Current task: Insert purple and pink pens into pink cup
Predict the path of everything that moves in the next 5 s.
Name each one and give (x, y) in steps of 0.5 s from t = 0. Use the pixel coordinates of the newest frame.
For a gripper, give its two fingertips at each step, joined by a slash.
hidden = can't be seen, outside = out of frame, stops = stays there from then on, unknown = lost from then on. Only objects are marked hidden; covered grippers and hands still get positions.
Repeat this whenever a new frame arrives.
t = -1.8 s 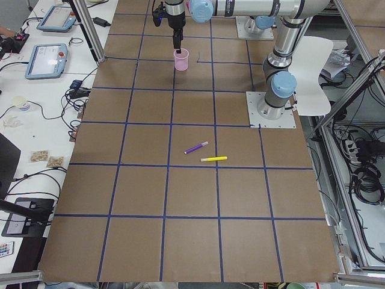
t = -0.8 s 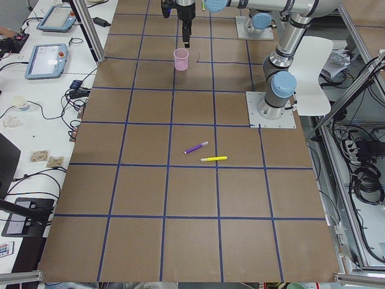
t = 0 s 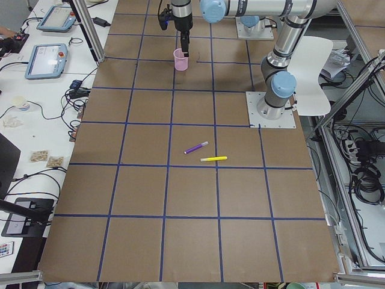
robot's left gripper: (187, 57)/(188, 45) (181, 89)/(177, 76) (181, 120)/(176, 106) (182, 139)/(176, 125) (184, 150)/(179, 136) (185, 156)/(179, 142) (186, 157)/(181, 144) (187, 157)/(182, 145) (187, 156)/(183, 146) (187, 156)/(183, 147) (186, 152)/(185, 150)
robot's right gripper: outside outside (191, 2)/(180, 2) (189, 6)/(178, 5) (192, 5)/(182, 5) (192, 5)/(183, 6) (192, 6)/(184, 6) (192, 6)/(184, 7) (192, 7)/(185, 8) (189, 7)/(187, 8) (186, 2)/(184, 2)

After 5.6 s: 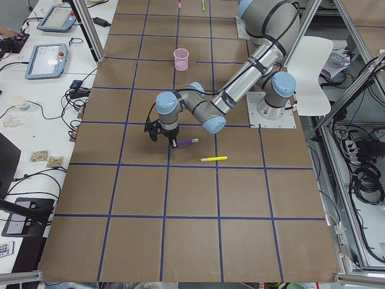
purple pen: (186, 143) (180, 135) (174, 127) (174, 126) (173, 125) (173, 125) (172, 122) (168, 111) (163, 100) (164, 81) (166, 60)
pink pen: (179, 1) (179, 12) (179, 23) (179, 31) (179, 40) (179, 47) (179, 50) hidden hidden hidden hidden
robot's left gripper: (175, 148)/(174, 146) (162, 133)/(162, 131) (161, 130)/(161, 127) (161, 130)/(161, 127) (161, 129)/(161, 126) (160, 128)/(160, 125) (160, 128)/(160, 125) (158, 124)/(158, 122) (150, 105)/(150, 103) (149, 78)/(149, 75) (150, 54)/(150, 52)
robot's right gripper: (181, 0)/(178, 0) (181, 11)/(179, 11) (181, 22)/(178, 22) (180, 31)/(177, 31) (180, 37)/(177, 37) (181, 43)/(179, 43) (182, 46)/(178, 46) (185, 44)/(173, 43) (182, 26)/(167, 22) (184, 1)/outside outside

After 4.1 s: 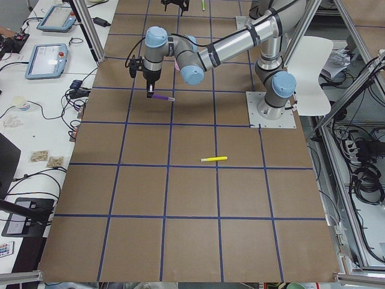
purple pen: (162, 98) (164, 76) (167, 55) (169, 45) (172, 47) (175, 49) (176, 51) (177, 54) (179, 57) stops
robot's left gripper: (149, 99)/(149, 97) (149, 70)/(149, 68) (151, 50)/(151, 48) (161, 44)/(160, 42) (163, 46)/(163, 43) (166, 49)/(166, 47) (168, 52)/(167, 50) (168, 53)/(168, 51) (170, 55)/(167, 44) (164, 53)/(163, 43) (169, 50)/(168, 40)
robot's right gripper: (181, 19)/(167, 15) outside outside outside outside stops

